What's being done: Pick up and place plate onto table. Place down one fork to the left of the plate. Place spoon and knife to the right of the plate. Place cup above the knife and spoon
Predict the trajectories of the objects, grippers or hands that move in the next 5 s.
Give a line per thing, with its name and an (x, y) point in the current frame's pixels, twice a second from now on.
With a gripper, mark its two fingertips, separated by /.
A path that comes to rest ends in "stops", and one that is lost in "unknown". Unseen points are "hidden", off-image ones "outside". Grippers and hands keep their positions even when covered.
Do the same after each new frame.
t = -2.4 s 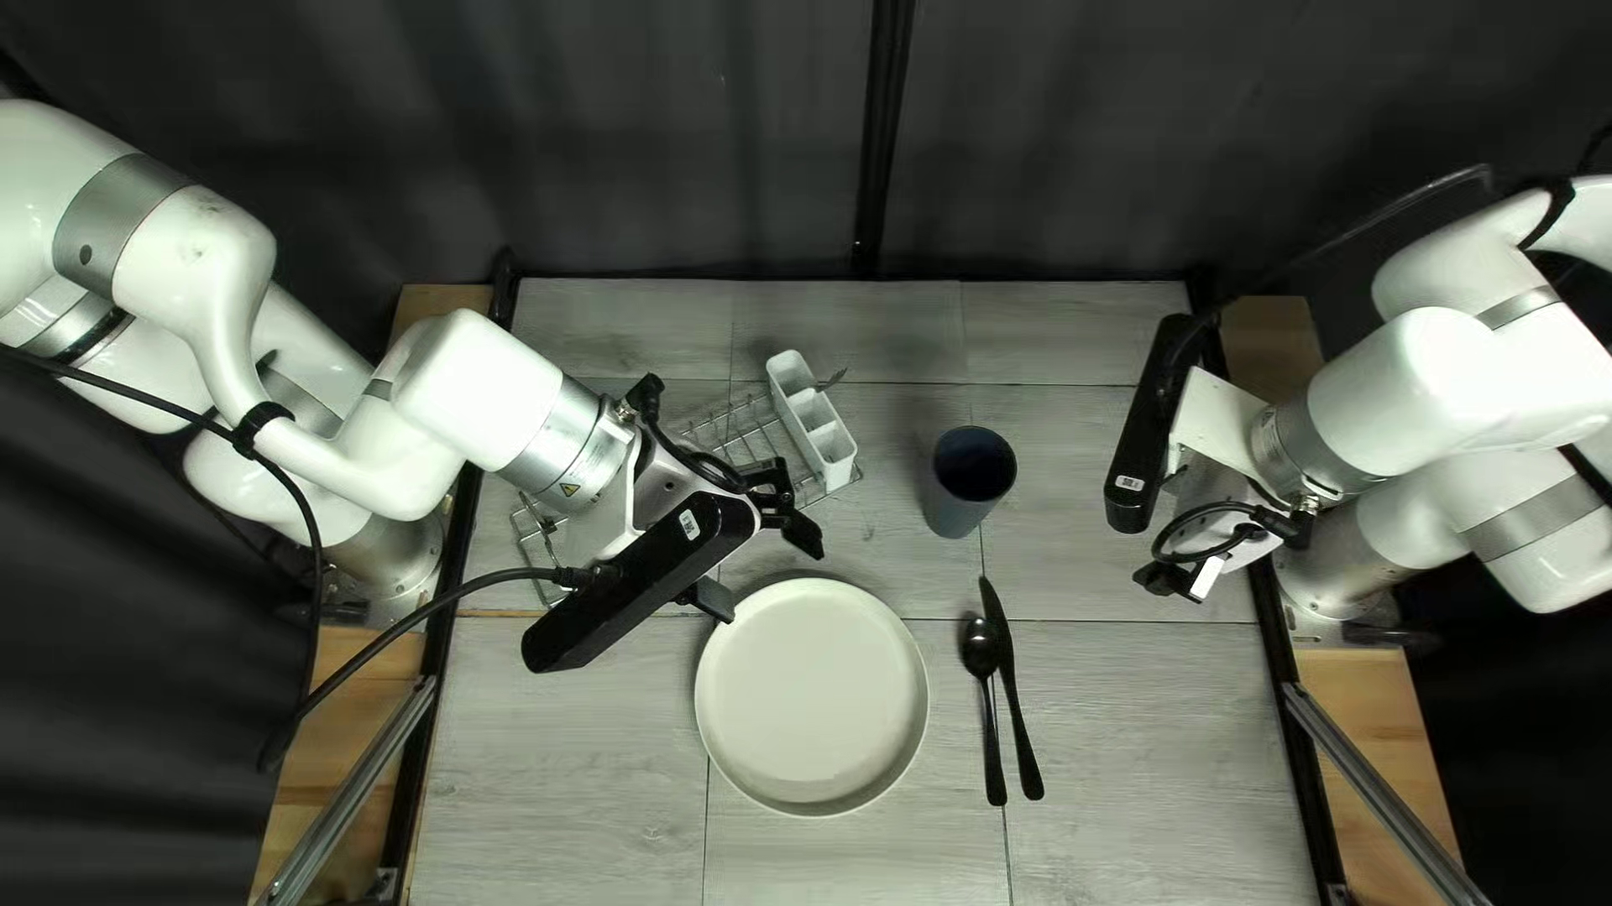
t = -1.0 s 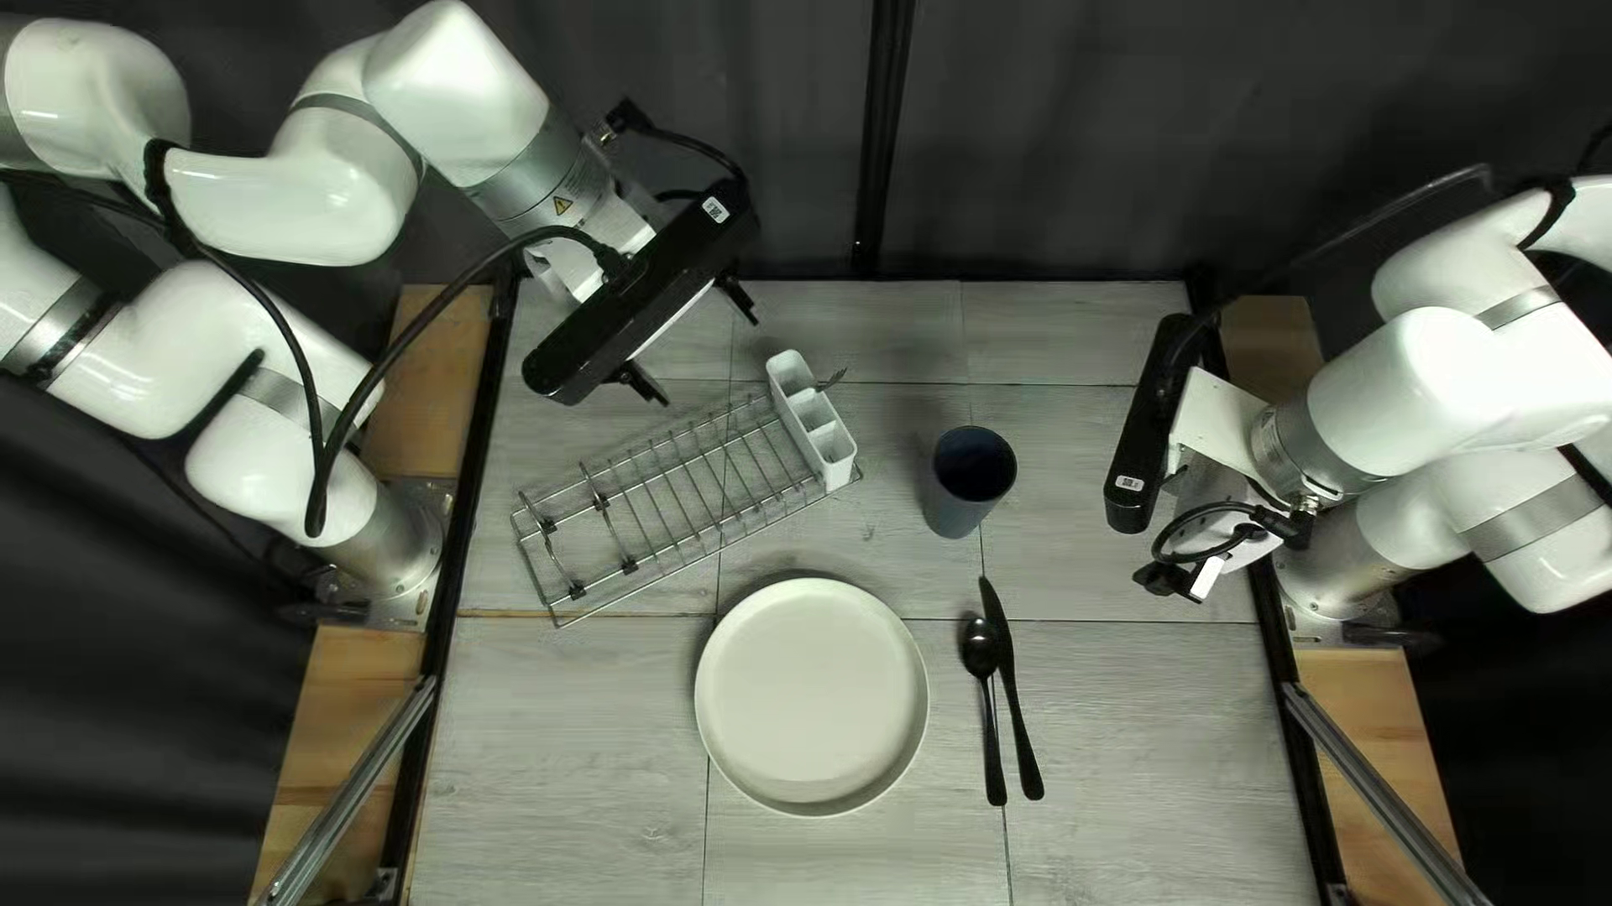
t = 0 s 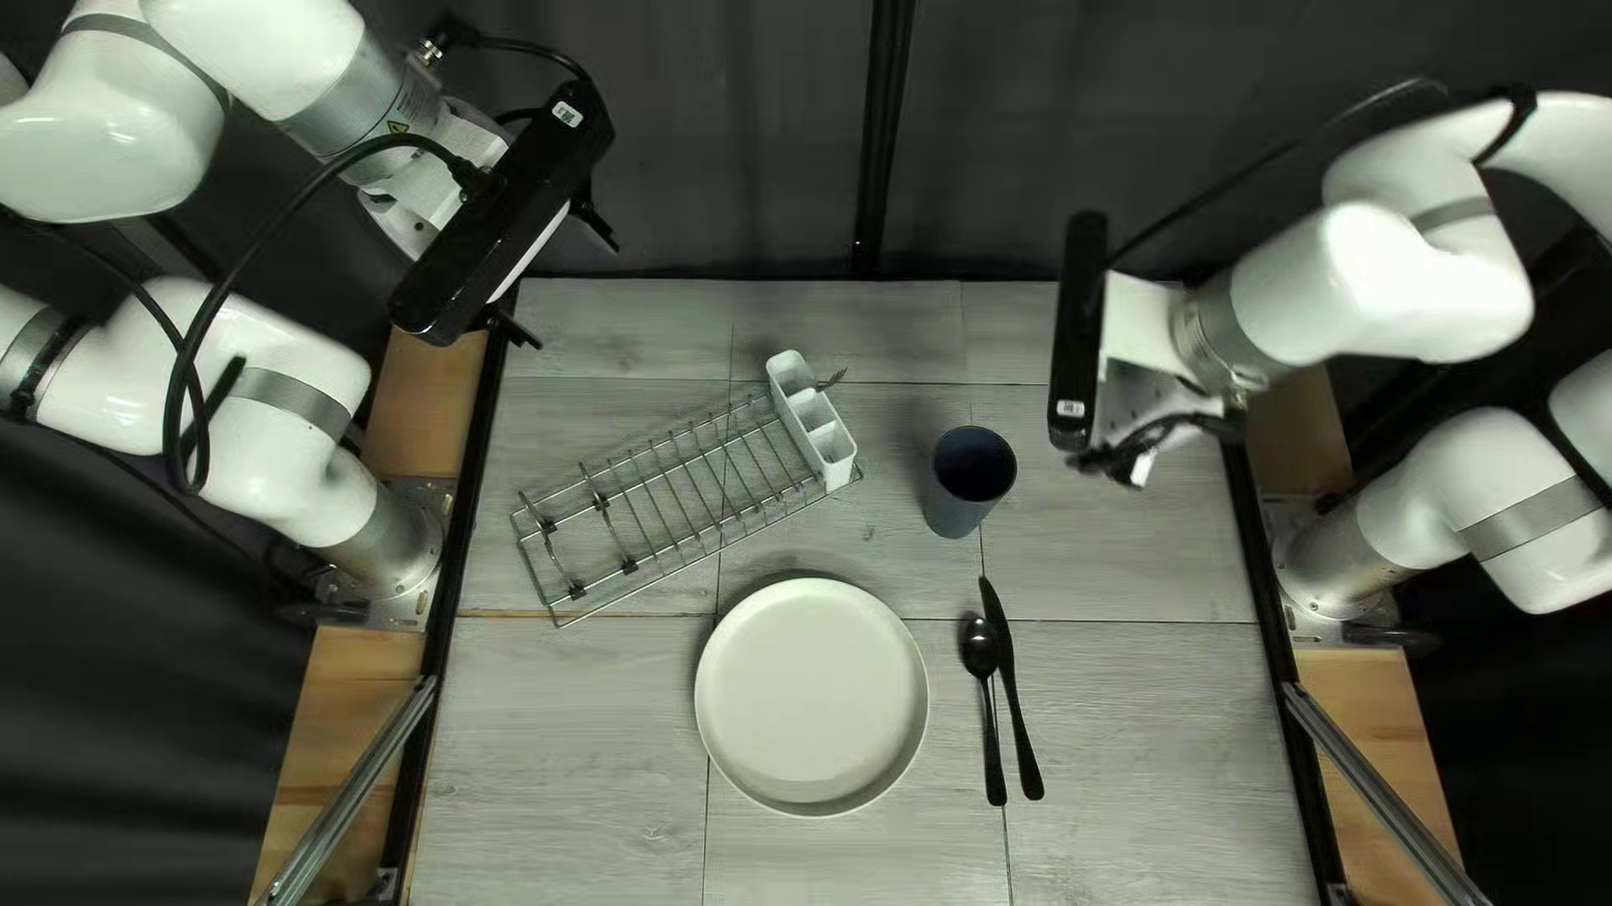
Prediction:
black fork: (809, 400) (809, 400) (809, 400) (808, 399) (807, 397) (830, 396) (890, 408) (910, 471) (919, 498) stops
robot's left gripper: (598, 246)/(526, 336) (598, 246)/(526, 336) (598, 246)/(526, 336) (598, 246)/(526, 336) (598, 246)/(526, 336) (598, 246)/(526, 336) (598, 246)/(526, 336) (598, 246)/(526, 336) (598, 246)/(526, 336) (703, 309)/(635, 393) (820, 388)/(752, 464)
robot's right gripper: (1083, 458)/(1090, 364) (1058, 416)/(1056, 324) (922, 394)/(876, 320) (865, 401)/(818, 334) (842, 376)/(842, 376) (855, 378)/(855, 378) (949, 432)/(949, 432) (994, 536)/(994, 536) stops

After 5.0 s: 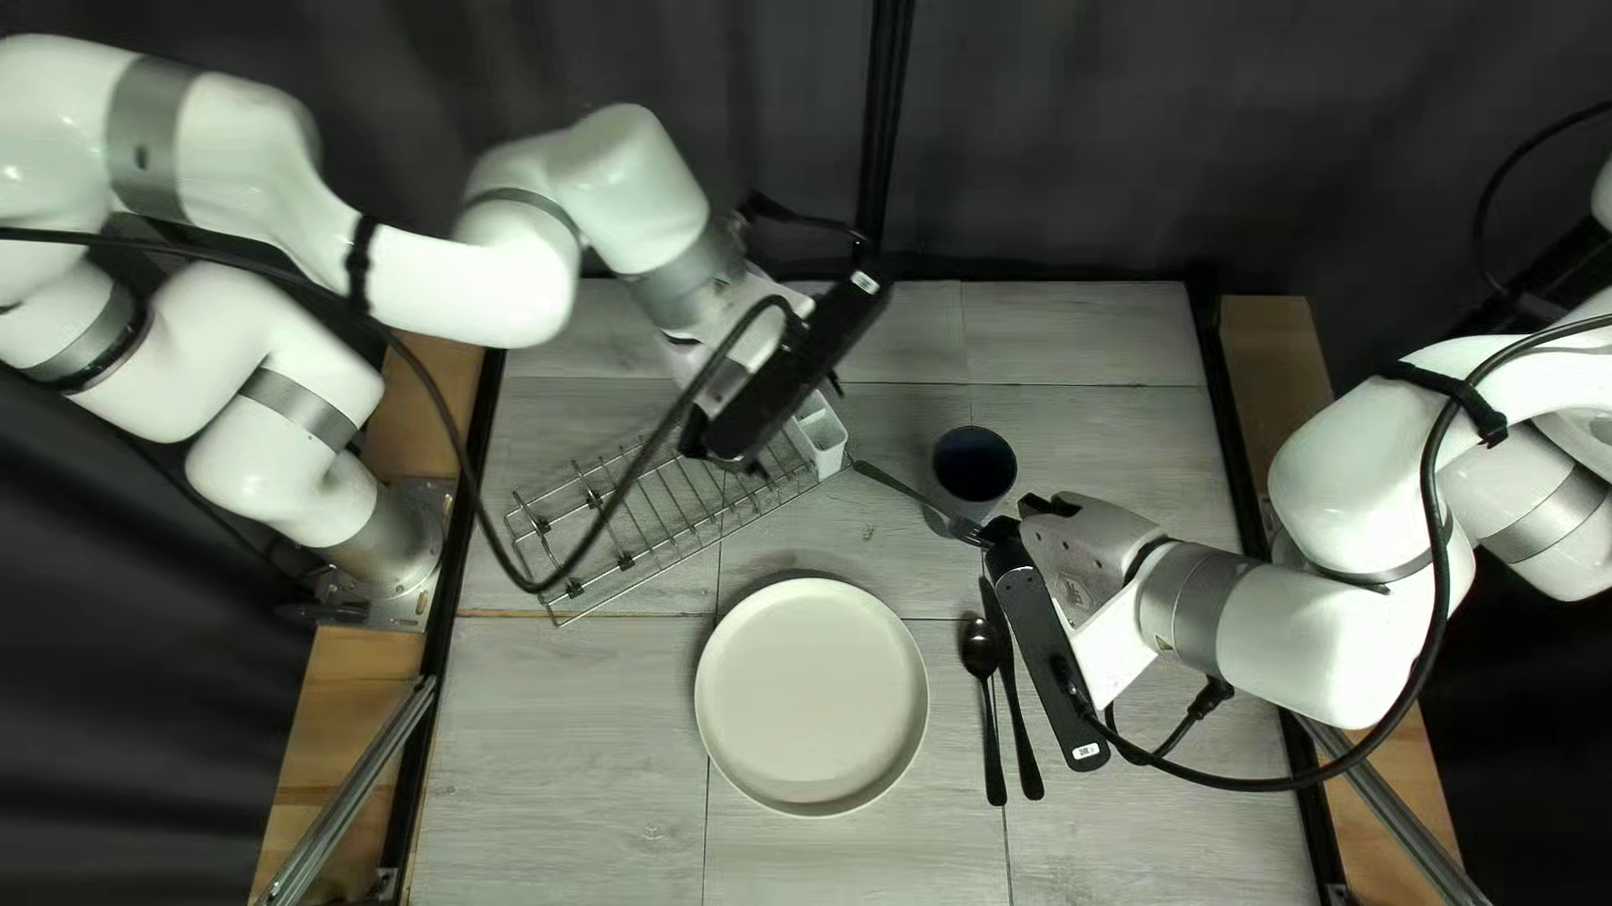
black fork: (919, 498) (919, 498) (919, 498) (919, 498) (919, 498) (918, 500) (913, 509) (846, 503) (809, 497) (757, 523) (717, 576)
robot's left gripper: (820, 388)/(752, 464) (889, 412)/(822, 480) (910, 424)/(846, 489) (911, 439)/(847, 506) (916, 452)/(852, 515) (887, 494)/(887, 494) (883, 493)/(883, 493) (806, 482)/(806, 482) (766, 494)/(766, 494) (688, 540)/(688, 540) (674, 568)/(674, 568)
robot's right gripper: (994, 537)/(994, 537) (994, 537)/(994, 537) (994, 537)/(994, 537) (994, 537)/(994, 537) (994, 537)/(994, 537) (994, 537)/(994, 537) (1021, 582)/(987, 498) stops

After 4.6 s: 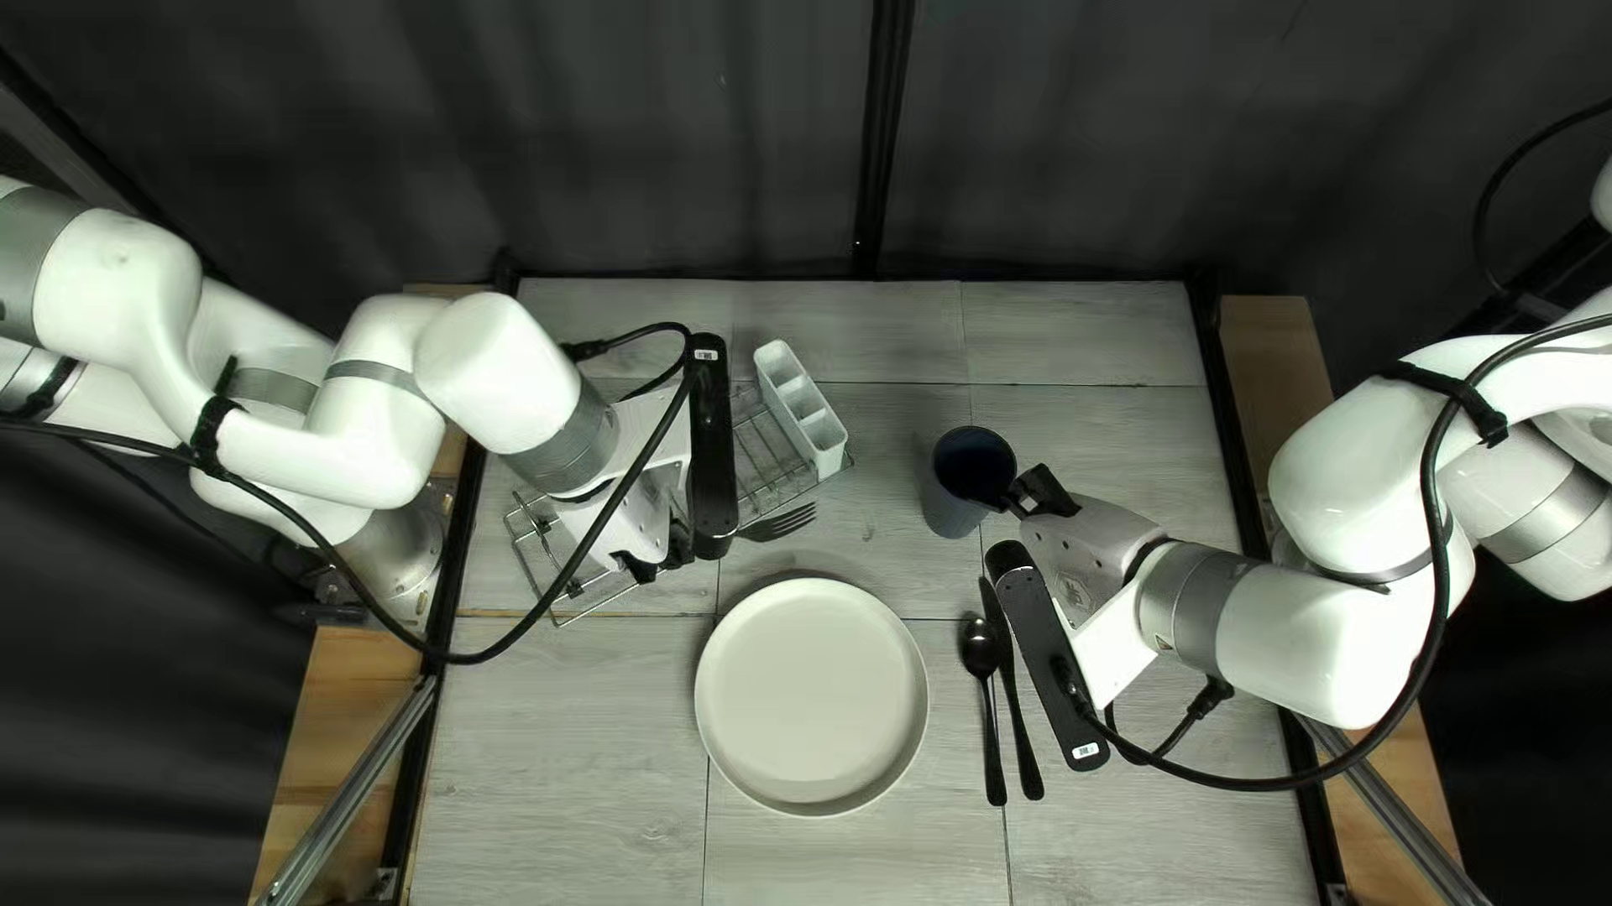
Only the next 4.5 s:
black fork: (741, 534) (708, 592) (673, 651) (638, 700) (621, 711) (621, 716) (640, 708) stops
robot's left gripper: (674, 551)/(674, 551) (673, 609)/(673, 609) (666, 663)/(666, 663) (627, 724)/(627, 724) (603, 744)/(603, 744) (614, 751)/(614, 751) (639, 744)/(639, 744) (643, 736)/(643, 736) (599, 728)/(683, 735) (588, 695)/(673, 716)

